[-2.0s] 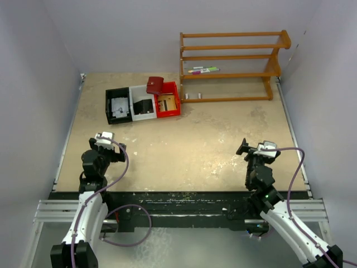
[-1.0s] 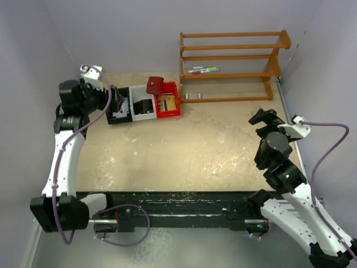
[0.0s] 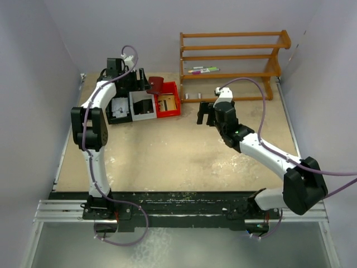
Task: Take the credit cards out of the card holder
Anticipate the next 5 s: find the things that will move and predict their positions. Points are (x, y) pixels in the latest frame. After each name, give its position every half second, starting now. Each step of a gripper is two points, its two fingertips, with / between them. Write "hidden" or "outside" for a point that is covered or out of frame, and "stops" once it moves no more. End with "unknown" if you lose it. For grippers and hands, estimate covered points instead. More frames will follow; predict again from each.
red leather card holder: (155, 85) (155, 85) (157, 85) (156, 90) (151, 92) (144, 92) (142, 104) (145, 114) (145, 115) (145, 116) (151, 121)
black, white and red three-bin tray: (143, 103) (143, 103) (143, 103) (143, 103) (144, 108) (146, 119) (159, 130) (178, 127) (176, 129) (175, 136) (174, 138)
robot's left gripper: (141, 89)/(152, 88) (144, 89)/(152, 88) (149, 88)/(152, 87) (152, 90)/(152, 90) (148, 90)/(148, 90) (139, 92)/(139, 92) (136, 105)/(136, 105) (139, 113)/(139, 113) (139, 115)/(139, 115) (139, 116)/(139, 116) (144, 120)/(144, 120)
robot's right gripper: (199, 113)/(218, 113) (191, 108)/(210, 107) (183, 96)/(200, 95) (177, 95)/(191, 94) (176, 100)/(178, 99) (181, 116)/(183, 116) (196, 138)/(198, 138) (215, 135)/(217, 135) (211, 132)/(213, 132) (211, 137)/(213, 136) (200, 128)/(218, 126)

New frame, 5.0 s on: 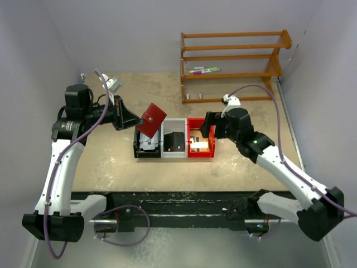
red leather card holder: (151, 121) (158, 123) (158, 127) (158, 122) (160, 107) (155, 109) (150, 109) (147, 117) (146, 121) stops
robot's left gripper: (143, 120)/(144, 120) (149, 123)/(149, 123) (148, 128)/(148, 128) (145, 119)/(151, 129) (150, 119)/(152, 120) (150, 115)/(150, 115) (144, 112)/(145, 112) (141, 122)/(143, 122) (142, 125)/(143, 125) stops
robot's right gripper: (200, 128)/(218, 126) (174, 122)/(180, 115) (162, 120)/(162, 118) (163, 111)/(163, 111) (170, 98)/(170, 98) (166, 102)/(166, 102) (168, 96)/(180, 94) (143, 116)/(152, 112) (142, 111)/(147, 109) (141, 116)/(151, 112) (146, 126)/(154, 122)

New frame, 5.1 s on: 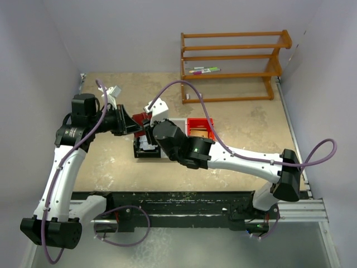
robot's right gripper: (145, 126)/(153, 122) (144, 124)/(149, 121) (146, 118)/(146, 118) (152, 112)/(152, 112) (146, 113)/(155, 109) (141, 114)/(150, 110) (140, 119)/(151, 113) (140, 120)/(148, 117) (144, 117)/(147, 115) (145, 114)/(145, 114) (161, 101)/(162, 101)

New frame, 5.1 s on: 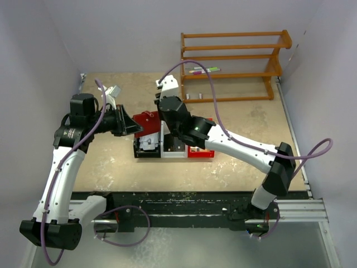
red leather card holder: (147, 124) (150, 124) (153, 124) (154, 124) (153, 123) (154, 128) (154, 133) (154, 134) (153, 132) (153, 131) (157, 133)
robot's left gripper: (142, 128)/(143, 128) (144, 127)/(145, 127) (147, 126)/(148, 126) (148, 129)/(148, 129) (147, 128)/(147, 129) (147, 130)/(147, 131) (147, 137)/(147, 138) (146, 137)/(147, 138) (146, 136)/(146, 137) (145, 132)/(147, 135) (143, 129)/(147, 139)
robot's right gripper: (160, 102)/(164, 101) (170, 120)/(183, 109) (155, 123)/(164, 106) (155, 120)/(157, 105) (151, 115)/(151, 108) (147, 111)/(147, 101) (146, 101)/(146, 101) (149, 109)/(149, 104) (148, 112)/(148, 109) (147, 110)/(147, 110) (153, 108)/(153, 108)

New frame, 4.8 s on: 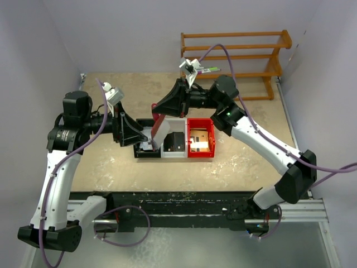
red leather card holder: (160, 131) (153, 137) (151, 139) (153, 132) (154, 129) (154, 129) (154, 130) (153, 132) (155, 129) (156, 127) (150, 128)
robot's left gripper: (144, 128)/(148, 138) (142, 130)/(147, 140) (144, 135)/(145, 135) (148, 127)/(148, 127) (148, 125)/(148, 125) (148, 125)/(148, 125) (147, 126)/(147, 126) (147, 128)/(147, 128) (142, 119)/(146, 126) (144, 126)/(146, 134) (147, 127)/(147, 128)
robot's right gripper: (152, 109)/(152, 109) (146, 115)/(146, 115) (142, 117)/(142, 115) (178, 144)/(179, 128) (177, 145)/(180, 130) (171, 141)/(173, 125) (164, 130)/(164, 115) (157, 118)/(157, 118) (160, 115)/(160, 115) (161, 113)/(161, 113) (150, 118)/(150, 117)

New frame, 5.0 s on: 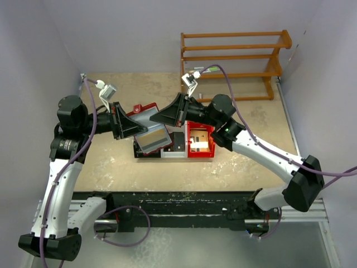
red leather card holder: (150, 128) (150, 126) (149, 124) (148, 121) (145, 119) (148, 124) (150, 128) (154, 133) (161, 141) (173, 138) (173, 140)
robot's left gripper: (147, 127)/(147, 128) (148, 122)/(148, 122) (148, 121)/(148, 121) (147, 121)/(147, 121) (147, 122)/(147, 122) (147, 125)/(147, 125) (144, 117)/(147, 122) (138, 112)/(147, 122) (146, 130)/(152, 137) (144, 129)/(151, 138) (141, 129)/(151, 141)
robot's right gripper: (150, 118)/(150, 117) (166, 146)/(165, 140) (167, 139)/(167, 137) (166, 135)/(166, 132) (156, 130)/(156, 127) (159, 130)/(156, 127) (154, 133)/(154, 132) (159, 134)/(159, 133) (163, 134)/(163, 134) (181, 137)/(182, 137) (175, 137)/(175, 136)

